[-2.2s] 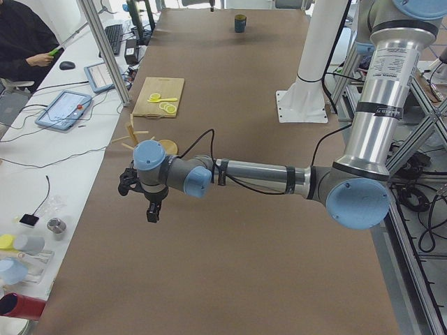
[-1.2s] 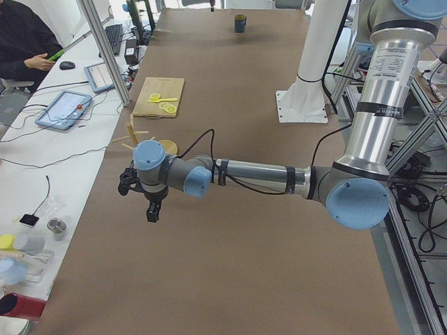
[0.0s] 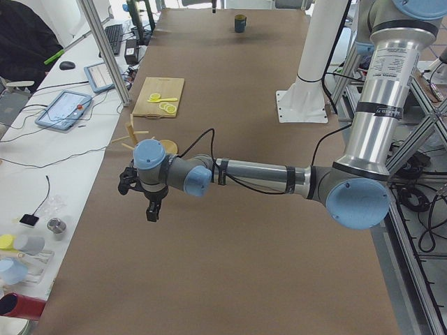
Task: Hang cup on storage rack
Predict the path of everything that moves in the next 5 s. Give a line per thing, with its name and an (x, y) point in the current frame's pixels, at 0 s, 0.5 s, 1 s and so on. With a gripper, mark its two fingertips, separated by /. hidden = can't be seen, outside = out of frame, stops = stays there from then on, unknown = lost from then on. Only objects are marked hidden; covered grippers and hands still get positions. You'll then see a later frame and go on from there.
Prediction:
dark blue-grey cup: (240, 24) (240, 24) (240, 24) (240, 24) (240, 24) (240, 24) (233, 22) (224, 21) (214, 24) (208, 48) (206, 67)
robot's right gripper: (214, 14)/(215, 9) (222, 10)/(222, 5) (234, 12)/(234, 7) (237, 16)/(237, 11) (239, 19)/(239, 14) (239, 21)/(239, 17) (235, 20)/(235, 20) (225, 18)/(225, 18) (214, 20)/(214, 20) (207, 44)/(207, 44) (212, 66)/(212, 66)

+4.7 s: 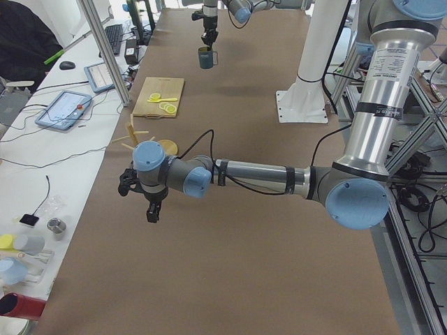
dark blue-grey cup: (206, 58) (205, 73) (205, 88) (210, 95) (213, 99) (215, 101) (217, 103) hidden hidden hidden (217, 103)
robot's left gripper: (156, 219)/(162, 197) (157, 221)/(163, 199) (158, 223)/(164, 200) (158, 223)/(164, 201) (158, 224)/(164, 201) (158, 224)/(164, 202) (158, 224)/(164, 202) (157, 211)/(163, 189) (179, 172)/(182, 151) (195, 124)/(198, 105) (203, 95)/(210, 79)
robot's right gripper: (209, 53)/(209, 53) (211, 74)/(212, 74) (210, 85)/(210, 85) (215, 93)/(215, 93) (219, 96)/(219, 96) (220, 97)/(221, 97) (219, 97)/(228, 96) (219, 79)/(234, 77) (213, 57)/(227, 54) (206, 47)/(218, 42) (203, 43)/(213, 37)

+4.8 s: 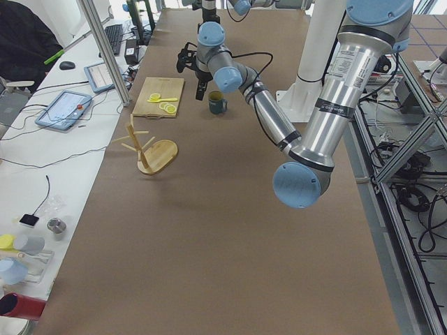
dark blue-grey cup: (217, 103) (217, 103) (217, 103) (217, 103) (217, 103) (217, 103) (217, 103) (217, 103) (216, 103) (209, 97) (200, 88)
robot's left gripper: (199, 100)/(204, 83) (211, 95)/(219, 81) (227, 101)/(233, 89) (231, 105)/(236, 94) (229, 108)/(234, 98) (226, 110)/(232, 100) (225, 110)/(230, 100) (224, 110)/(228, 103) (224, 109)/(226, 104) (222, 106)/(224, 103) (215, 92)/(216, 89)

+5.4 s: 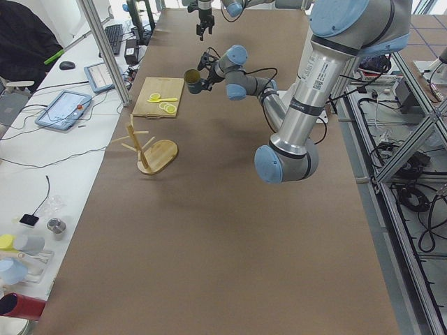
dark blue-grey cup: (193, 82) (178, 82) (162, 82) (151, 84) (144, 89) (137, 94) (135, 98) (132, 102) (132, 105) (133, 107) (134, 110)
robot's left gripper: (202, 88)/(204, 85) (190, 89)/(190, 85) (178, 85)/(177, 81) (163, 91)/(162, 86) (158, 95)/(156, 91) (151, 91)/(149, 87) (147, 96)/(145, 93) (144, 99)/(142, 95) (144, 100)/(142, 96) (145, 101)/(143, 98) (147, 104)/(144, 101)
robot's right gripper: (202, 42)/(210, 36) (202, 45)/(210, 38) (203, 45)/(211, 39) (202, 46)/(211, 40) (202, 47)/(210, 41) (202, 48)/(211, 41) (203, 48)/(211, 42) stops

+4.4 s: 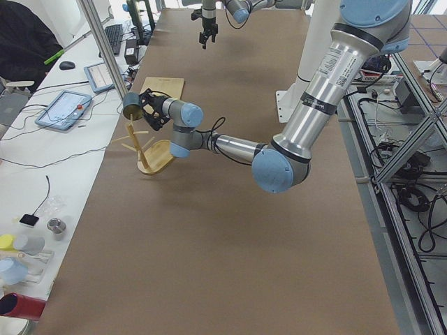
dark blue-grey cup: (133, 106) (134, 109) (136, 113) (137, 115) (135, 116) (134, 117) (134, 120) stops
robot's left gripper: (145, 101)/(143, 97) (147, 104)/(144, 101) (148, 107)/(145, 104) (149, 108)/(146, 105) (147, 107)/(144, 105) (145, 109)/(142, 107) (144, 111)/(141, 109) (151, 116)/(137, 108) (152, 113)/(136, 105) (150, 99)/(133, 89) (131, 68)/(115, 47)

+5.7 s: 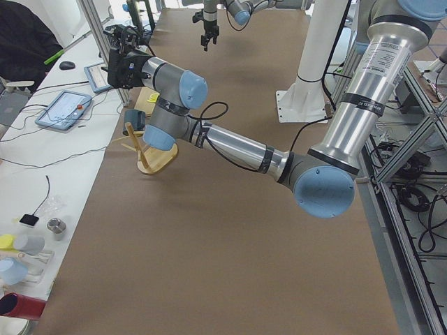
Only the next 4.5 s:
robot's left gripper: (102, 66)/(105, 33) (63, 91)/(77, 62) (43, 143)/(62, 127) (81, 206)/(99, 189) (127, 218)/(142, 199) (150, 216)/(161, 196) (156, 215)/(165, 194) (159, 214)/(167, 192) (160, 215)/(166, 192) (158, 223)/(164, 199)
robot's right gripper: (206, 53)/(214, 46) (204, 50)/(212, 44) (202, 47)/(210, 41) (200, 43)/(208, 37) (200, 35)/(207, 28) (205, 24)/(209, 18) (207, 11)/(209, 5) (211, 9)/(213, 4) stops

